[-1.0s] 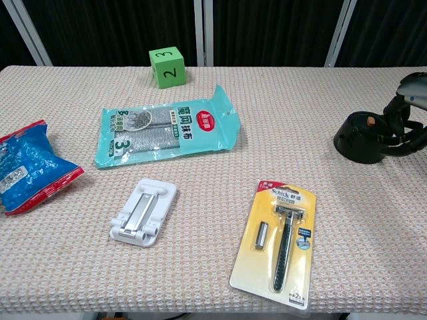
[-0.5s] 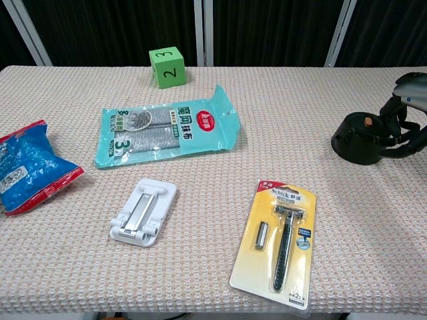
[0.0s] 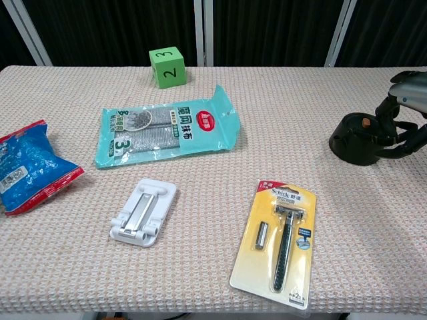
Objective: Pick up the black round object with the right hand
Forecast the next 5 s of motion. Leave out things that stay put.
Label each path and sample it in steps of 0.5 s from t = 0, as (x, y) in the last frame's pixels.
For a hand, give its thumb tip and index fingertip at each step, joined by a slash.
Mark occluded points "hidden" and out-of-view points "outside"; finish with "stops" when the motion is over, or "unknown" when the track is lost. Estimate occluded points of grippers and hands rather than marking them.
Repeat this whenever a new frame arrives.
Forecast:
black round kettle: (358, 139) (358, 139) (358, 139) (360, 141) (361, 142) (363, 143) (363, 144) (362, 144) (362, 145) (364, 146) (367, 131)
right robot hand: (377, 153)/(392, 137) (374, 155)/(388, 140) (371, 162)/(383, 142) (371, 162)/(387, 142) (372, 164)/(388, 143) (375, 168)/(391, 146) (376, 171)/(392, 147) (374, 169)/(388, 143) (365, 159)/(379, 134) (356, 143)/(369, 124) (350, 118)/(365, 107)

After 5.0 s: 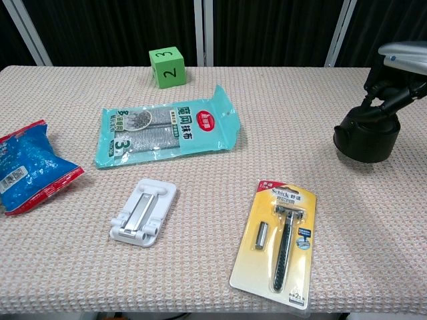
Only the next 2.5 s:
black round kettle: (367, 131) (363, 119) (360, 114) (358, 111) (356, 107) (354, 103)
right robot hand: (350, 118)/(365, 107) (342, 86)/(364, 83) (341, 69)/(362, 70) (342, 59)/(360, 67) (335, 63)/(352, 69) (327, 67)/(343, 72)

